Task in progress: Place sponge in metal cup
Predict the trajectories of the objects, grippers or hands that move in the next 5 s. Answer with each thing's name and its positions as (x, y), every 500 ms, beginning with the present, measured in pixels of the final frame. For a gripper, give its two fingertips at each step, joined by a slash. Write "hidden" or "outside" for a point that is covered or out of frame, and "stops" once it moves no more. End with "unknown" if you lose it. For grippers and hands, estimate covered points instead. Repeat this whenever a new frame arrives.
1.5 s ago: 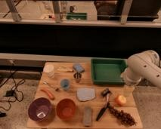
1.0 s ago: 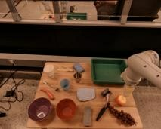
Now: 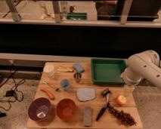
robot's right gripper: (126, 94)/(121, 76) (126, 94)/(121, 76) (126, 94)/(121, 76) (119, 96)/(115, 78) (112, 95)/(108, 77) (100, 94)/(98, 77) (93, 93)/(92, 77) (92, 93)/(91, 77) (87, 88)/(88, 72) (84, 82)/(86, 68) (82, 81)/(85, 68)

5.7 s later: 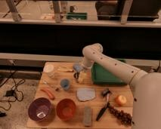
robot's right gripper: (79, 80)/(83, 68) (76, 76)/(80, 63) (74, 72)/(80, 60) (74, 72)/(81, 60) (74, 72)/(81, 61) (69, 72)/(76, 61) (68, 71)/(76, 60) (72, 69)/(80, 59) (72, 71)/(81, 61) (72, 71)/(81, 63) (76, 71)/(85, 63)

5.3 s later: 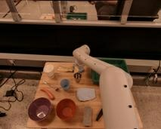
blue sponge: (79, 69) (78, 69) (76, 69) (75, 69) (75, 69) (74, 69) (71, 70) (70, 70) (68, 71) stops
pale yellow banana: (65, 69) (64, 69) (64, 69) (64, 69) (63, 69) (63, 69) (62, 70) (61, 69) (59, 69) stops
robot's right gripper: (75, 73)/(84, 64) (71, 78)/(79, 68) (71, 78)/(78, 68) (71, 78)/(78, 68) (71, 78)/(78, 68) (72, 77)/(77, 70) (71, 77)/(77, 70) (73, 75)/(76, 72) (74, 73)/(75, 73) stops

